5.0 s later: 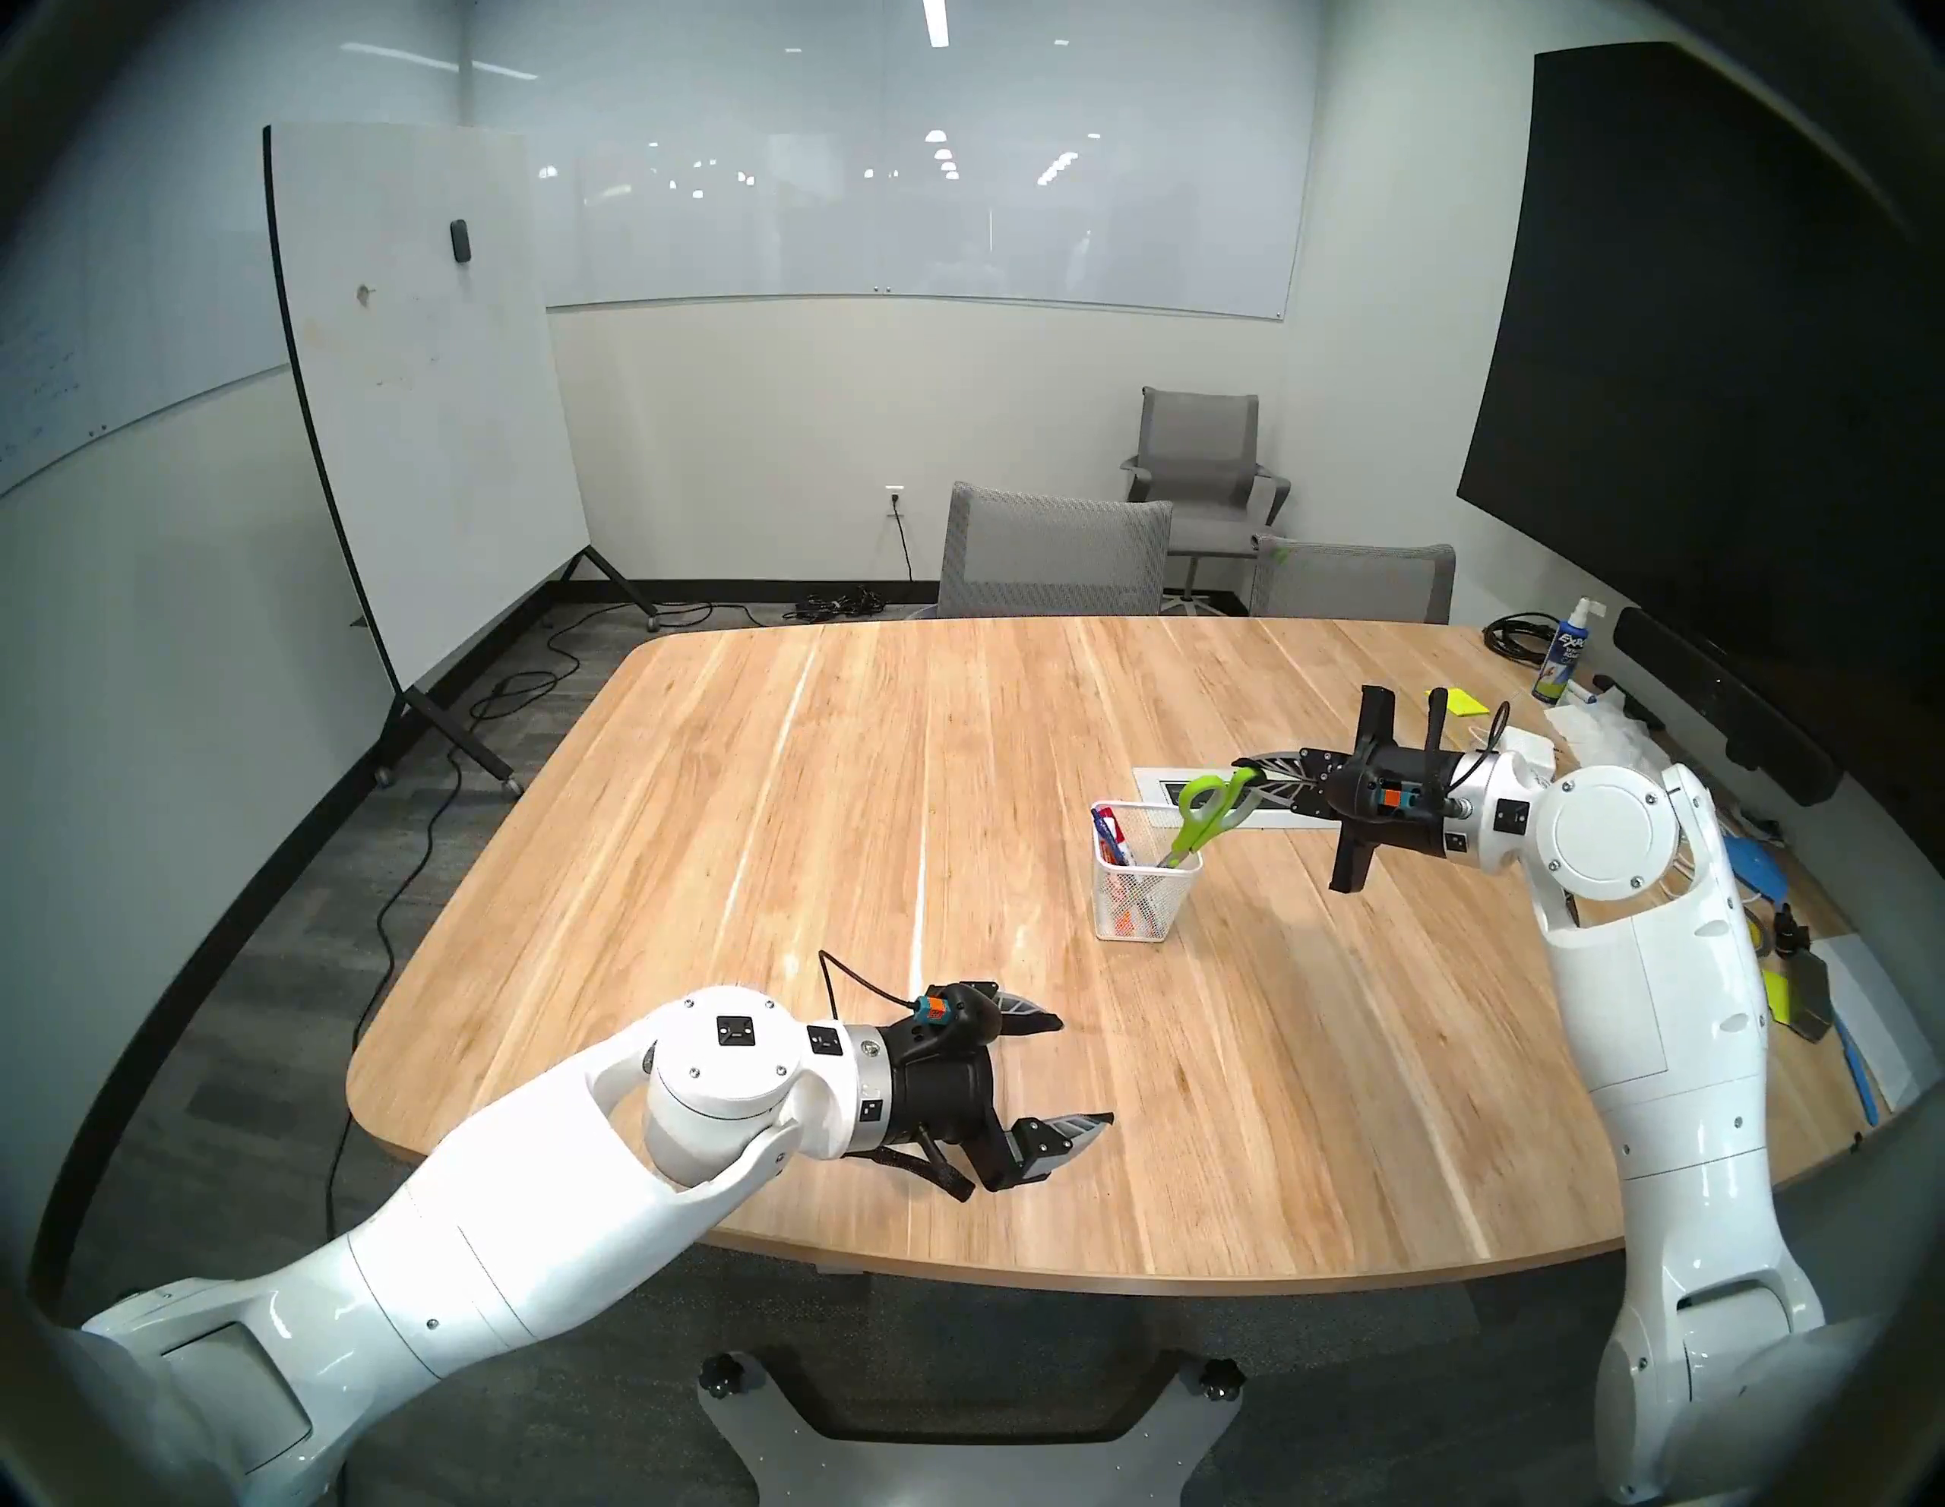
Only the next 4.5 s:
green-handled scissors: (1191, 839) (1185, 848) (1178, 855) (1174, 865) stops
robot's left gripper: (1065, 1025)/(1110, 1109) (1062, 1026)/(1108, 1110) (1060, 1025)/(1105, 1110) (1058, 1027)/(1103, 1112) (1057, 1029)/(1102, 1113) (1057, 1029)/(1102, 1113) (1058, 1029)/(1102, 1113) (1055, 1025)/(1100, 1110) (1015, 1018)/(1062, 1102) (973, 997)/(1027, 1078)
robot's right gripper: (1245, 768)/(1244, 771) (1238, 777)/(1238, 781) (1229, 785)/(1229, 788) (1224, 790)/(1223, 794) (1231, 743)/(1219, 835) (1236, 742)/(1227, 835) (1247, 759)/(1244, 853) (1290, 770)/(1287, 866) (1356, 760)/(1343, 853) (1386, 808)/(1367, 886)

